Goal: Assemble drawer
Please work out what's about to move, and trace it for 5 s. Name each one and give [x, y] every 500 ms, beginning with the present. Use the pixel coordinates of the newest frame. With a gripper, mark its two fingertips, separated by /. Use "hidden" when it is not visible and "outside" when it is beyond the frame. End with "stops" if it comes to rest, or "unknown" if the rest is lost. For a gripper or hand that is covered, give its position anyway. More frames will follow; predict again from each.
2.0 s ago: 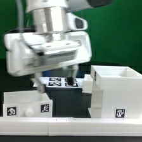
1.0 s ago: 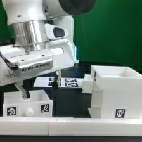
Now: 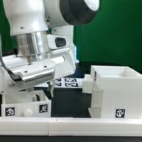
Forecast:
white drawer with round knob: [26, 106] [22, 105] [21, 105] [22, 105] [28, 107] [31, 107] stops
gripper: [47, 99]/[39, 102] [43, 100]/[41, 100] [36, 97]/[34, 97] [37, 95]/[36, 96] [38, 88]/[38, 89] [34, 89]/[35, 89] [35, 89]/[35, 89] [34, 93]/[34, 93] [36, 93]/[36, 93] [42, 95]/[42, 95] [43, 96]/[43, 96]

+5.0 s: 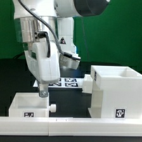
white drawer with round knob: [30, 108] [30, 108] [30, 108] [30, 108] [30, 107] [31, 104] [32, 99] [27, 96] [25, 94] [31, 91] [48, 95]
gripper: [43, 96]/[43, 96] [38, 104]/[39, 106] [36, 104]/[38, 113] [36, 104]/[38, 113] [36, 106]/[38, 111] [37, 108]/[37, 108] [45, 91]/[46, 91] [44, 89]/[45, 89] [45, 85]/[47, 85] [41, 79]/[42, 79] [34, 78]/[35, 78]

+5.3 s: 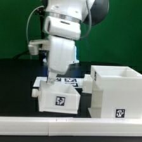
white drawer with round knob: [58, 97] [62, 100] [70, 102] [76, 103] [79, 104] [81, 105] [84, 107] [82, 108] stops
gripper: [49, 83]/[49, 82] [48, 84]/[47, 83] [65, 86]/[65, 86] [64, 87]/[64, 87] [71, 88]/[70, 87] [75, 89]/[75, 89] [77, 91]/[77, 91] [77, 93]/[76, 90] [72, 93]/[71, 84] [46, 97]/[46, 86] [44, 101]/[47, 90]

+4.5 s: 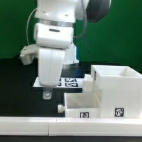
white drawer with round knob: [82, 108] [82, 108] [83, 108] [93, 107] [96, 107] [105, 108] [109, 108] stops
gripper: [46, 97]/[46, 86] [44, 101]/[47, 90] [54, 111]/[58, 99] [65, 109]/[70, 96] [64, 110]/[68, 97] [82, 105]/[88, 93] [73, 106]/[80, 94] [66, 103]/[74, 93] [59, 90]/[71, 83] [60, 80]/[75, 75] [63, 72]/[82, 68]

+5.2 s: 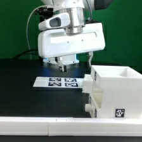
gripper: [66, 71]/[85, 68] [67, 72]/[87, 69] [69, 75]/[90, 72] [103, 66]/[123, 65] [109, 67]/[129, 67] [111, 74]/[130, 73] [111, 74]/[130, 73] [111, 71]/[132, 71] [110, 74]/[131, 74] [110, 83]/[129, 83] [113, 83]/[126, 84]

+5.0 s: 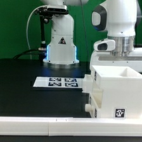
white drawer with round knob: [99, 84] [106, 84] [84, 77] [69, 76] [57, 79] [57, 79] [46, 84] [54, 83] [63, 84] [68, 85] [69, 86]
gripper: [113, 83]/[126, 84] [119, 83]/[120, 83] [97, 73]/[98, 73] [87, 71]/[88, 71] [66, 72]/[68, 71] [67, 71]/[68, 71] [48, 77]/[49, 77] [48, 78]/[49, 77] [61, 79]/[61, 79] [67, 79]/[67, 79] [67, 80]/[67, 80]

